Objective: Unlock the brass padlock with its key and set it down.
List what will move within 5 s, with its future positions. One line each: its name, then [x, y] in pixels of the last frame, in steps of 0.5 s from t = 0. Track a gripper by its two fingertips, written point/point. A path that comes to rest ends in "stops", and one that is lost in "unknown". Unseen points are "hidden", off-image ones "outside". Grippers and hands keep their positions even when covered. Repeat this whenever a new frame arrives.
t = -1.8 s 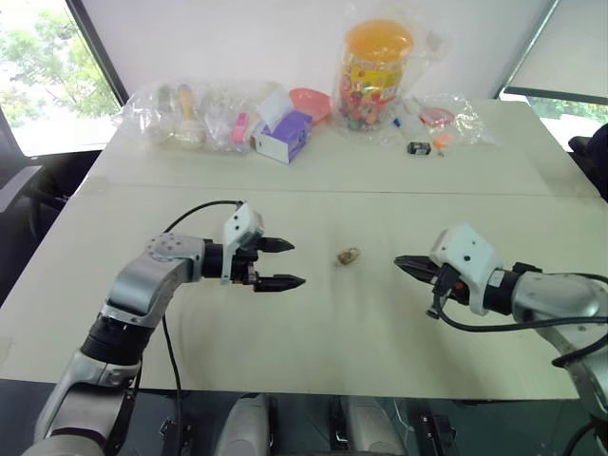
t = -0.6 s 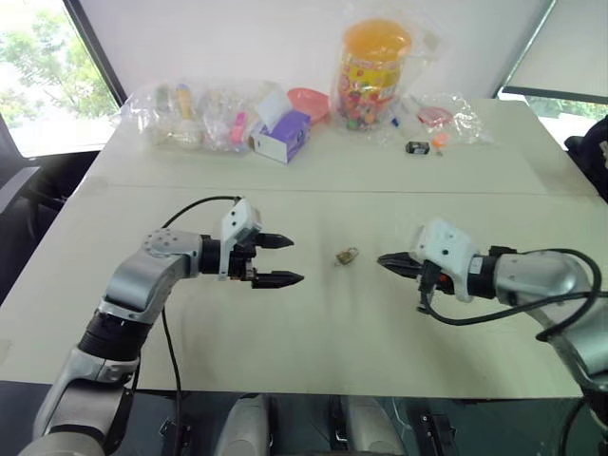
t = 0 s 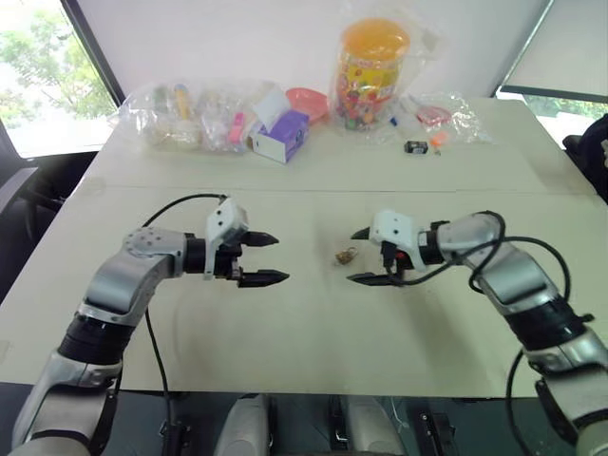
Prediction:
brass padlock: [348, 256] [348, 256] [345, 256] [347, 259] [351, 264] [351, 263] [354, 265] [356, 266] [356, 245] [347, 227] [341, 224]
small silver key: [337, 263] [337, 263] [334, 262] [335, 264] [338, 267] [338, 267] [340, 269] [342, 269] [341, 246] [331, 227] [325, 224]
left gripper: [279, 241]/[290, 276] [278, 237]/[291, 272] [278, 235]/[291, 269] [284, 232]/[297, 266] [295, 229]/[307, 262] [296, 227]/[310, 260] [292, 230]/[306, 262] [292, 228]/[307, 261] [301, 220]/[314, 249] [313, 219]/[322, 239] [320, 222]/[325, 233]
right gripper: [351, 237]/[346, 277] [337, 242]/[336, 278] [335, 248]/[335, 271] [337, 252]/[336, 268] [343, 250]/[338, 275] [343, 244]/[337, 280] [343, 242]/[344, 277] [346, 256]/[347, 275] [347, 238]/[348, 252] [337, 218]/[339, 233] [332, 215]/[333, 230]

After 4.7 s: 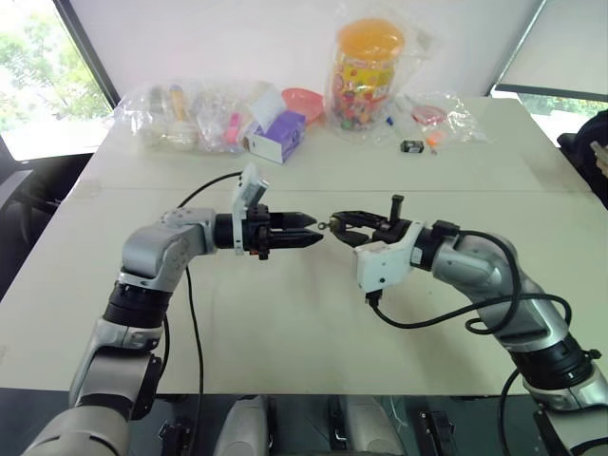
brass padlock: [341, 225] [341, 224] [342, 222] [342, 225] [337, 237] [338, 236] [339, 236] [339, 236] [329, 233] stops
left gripper: [317, 221]/[324, 237] [321, 222]/[326, 230] [325, 222]/[328, 224] [326, 223]/[329, 224] [317, 219]/[325, 233] [320, 225]/[330, 238] [330, 233]/[333, 237] [330, 233]/[333, 237] [319, 231]/[323, 235] stops
right gripper: [332, 216]/[333, 231] [332, 214]/[333, 230] [332, 212]/[333, 229] [331, 215]/[332, 232] [326, 227]/[326, 242] [326, 227]/[327, 243] [328, 226]/[329, 243] [328, 226]/[329, 243] [355, 207]/[347, 237] [345, 219]/[343, 226] [344, 234]/[345, 232]

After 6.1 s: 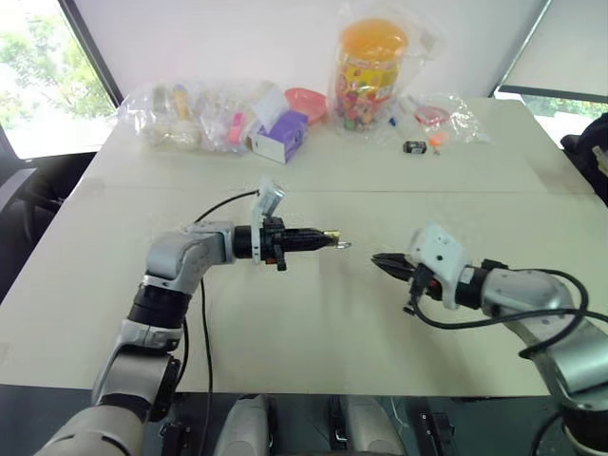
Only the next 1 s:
brass padlock: [334, 239] [344, 252] [336, 252]
left gripper: [328, 237]/[332, 240] [339, 249]/[343, 252] [320, 245]/[332, 258]

